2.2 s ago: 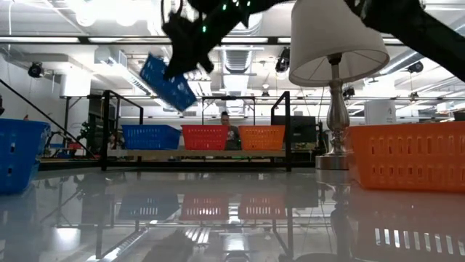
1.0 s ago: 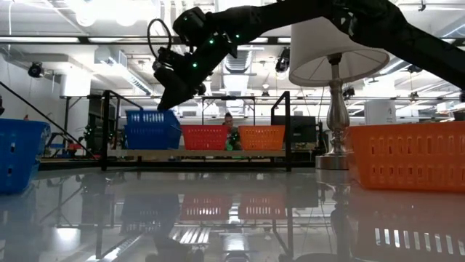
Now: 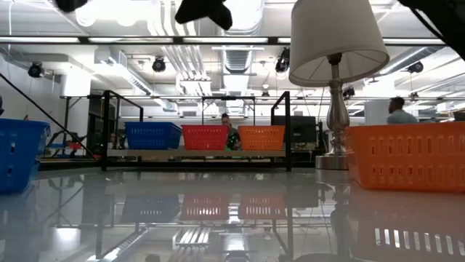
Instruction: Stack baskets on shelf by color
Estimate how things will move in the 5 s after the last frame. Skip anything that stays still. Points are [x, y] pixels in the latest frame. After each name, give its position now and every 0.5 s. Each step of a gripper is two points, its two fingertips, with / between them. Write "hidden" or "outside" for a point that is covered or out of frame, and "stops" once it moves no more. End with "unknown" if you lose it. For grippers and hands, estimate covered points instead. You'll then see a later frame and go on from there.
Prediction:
orange plastic basket: [418, 156] [418, 156] [418, 156] [412, 151] [403, 143] [394, 134] [353, 123] [304, 111] [255, 99] [252, 106] [259, 114]
robot's left gripper: outside [86, 13]/[86, 13] outside outside outside outside outside outside outside outside outside
robot's right gripper: [175, 17]/[176, 18] outside outside outside/[383, 14] [429, 135]/[402, 137] [401, 135]/[401, 136] [283, 22]/[283, 22] [203, 42]/[203, 42] [232, 85]/[232, 85] [246, 99]/[246, 99] [252, 112]/[252, 112]

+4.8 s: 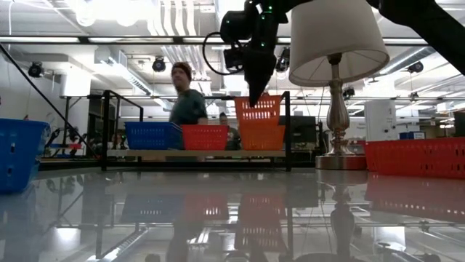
orange plastic basket: [258, 112] [261, 118] [262, 135] stops
red plastic basket: [421, 158] [421, 158] [421, 158] [421, 158] [421, 158] [421, 158] [421, 158] [421, 158] [422, 157] [374, 124] [285, 41]
robot's right gripper: [250, 108]/[250, 108] [253, 114]/[253, 114] [255, 107]/[255, 107] [243, 52]/[243, 52] [297, 17]/[300, 22] [362, 81]/[376, 81] [373, 125]/[395, 127] [364, 150]/[385, 150] [367, 166]/[376, 166] [344, 124]/[345, 124] outside

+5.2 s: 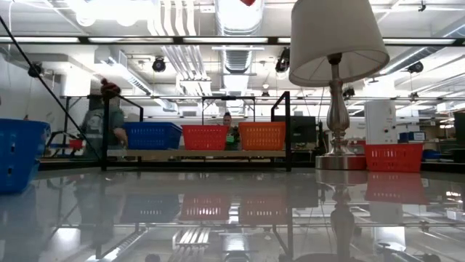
red plastic basket: [247, 1] [215, 40] [198, 78] [203, 109] [204, 116] [205, 126] [204, 135] stops
robot's right gripper: outside outside [205, 87]/[205, 87] [209, 105]/[209, 105] [209, 118]/[209, 118] [209, 120]/[209, 120] [208, 97]/[210, 97] [225, 37]/[225, 37] outside outside outside

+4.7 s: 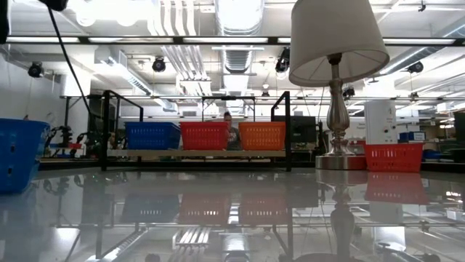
blue plastic basket: [15, 156] [15, 156] [15, 156] [17, 128] [49, 62] [152, 34] [157, 92] [156, 111] [155, 117] [154, 120] [153, 132]
robot's left gripper: outside outside outside outside outside [141, 21]/[141, 21] [151, 87]/[151, 87] [151, 107]/[151, 107] [151, 111]/[151, 111] [150, 110]/[150, 110] [147, 92]/[143, 91]
robot's right gripper: outside outside outside outside outside outside outside [257, 2]/[257, 2] [258, 3]/[258, 3] [258, 4]/[258, 4] [266, 22]/[266, 22]

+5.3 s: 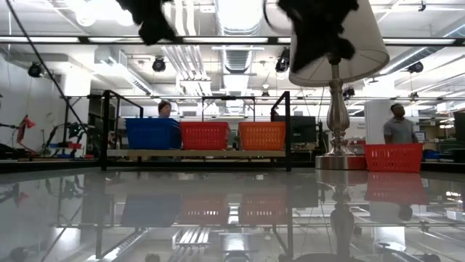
red plastic basket: [394, 157] [394, 157] [394, 157] [392, 155] [394, 155] [392, 154] [387, 156] [339, 100] [240, 48] [204, 77] [208, 105]
robot's left gripper: [172, 44]/[170, 38] outside outside [191, 3]/outside outside outside outside outside outside outside outside
robot's right gripper: [290, 71]/[290, 71] [346, 108]/[348, 108] [383, 143]/[389, 138] [387, 157]/[394, 151] [374, 147]/[379, 140] [385, 156]/[388, 149] [374, 154]/[374, 154] [334, 80]/[334, 80] [237, 25]/[237, 25] [197, 66]/[197, 66] [200, 100]/[200, 100]

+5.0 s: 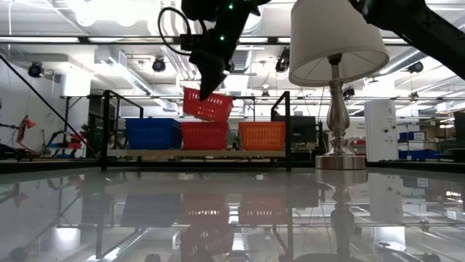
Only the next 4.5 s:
red plastic basket: [208, 105] [209, 114] [210, 121] [210, 129] stops
robot's right gripper: [200, 100]/[200, 100] [201, 108]/[201, 108] [203, 108]/[204, 108] [200, 109]/[201, 107] [196, 104]/[198, 102] [198, 122]/[198, 122] [197, 118]/[197, 118] [233, 51]/[233, 51] outside outside

